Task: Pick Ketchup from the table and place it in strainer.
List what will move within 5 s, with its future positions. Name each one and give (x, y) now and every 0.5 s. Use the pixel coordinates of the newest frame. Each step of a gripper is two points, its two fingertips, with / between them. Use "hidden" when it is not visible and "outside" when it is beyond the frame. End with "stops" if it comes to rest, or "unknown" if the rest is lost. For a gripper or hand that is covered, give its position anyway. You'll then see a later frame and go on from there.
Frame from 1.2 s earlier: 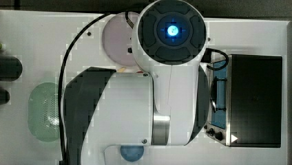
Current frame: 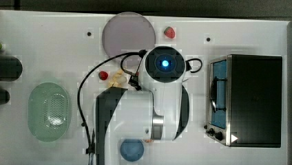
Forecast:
red ketchup bottle: (143, 93) (143, 93) (143, 93) (143, 91) (143, 89) (135, 85) (105, 87) (81, 94) (70, 101) (59, 108) (56, 110)
gripper: (164, 94)/(139, 84) (160, 88)/(138, 88) (156, 87)/(136, 89) (153, 95)/(137, 97) (152, 90)/(139, 92) (151, 89)/(134, 91) (116, 85)/(98, 87) (67, 104)/(49, 105) (45, 114)/(28, 113) (54, 116)/(33, 113) (59, 109)/(36, 104)

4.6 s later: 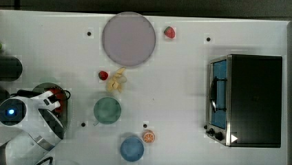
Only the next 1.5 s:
gripper: (56, 115)/(34, 112) (65, 107)/(42, 101) (73, 89)/(46, 74) (134, 93)/(111, 68)

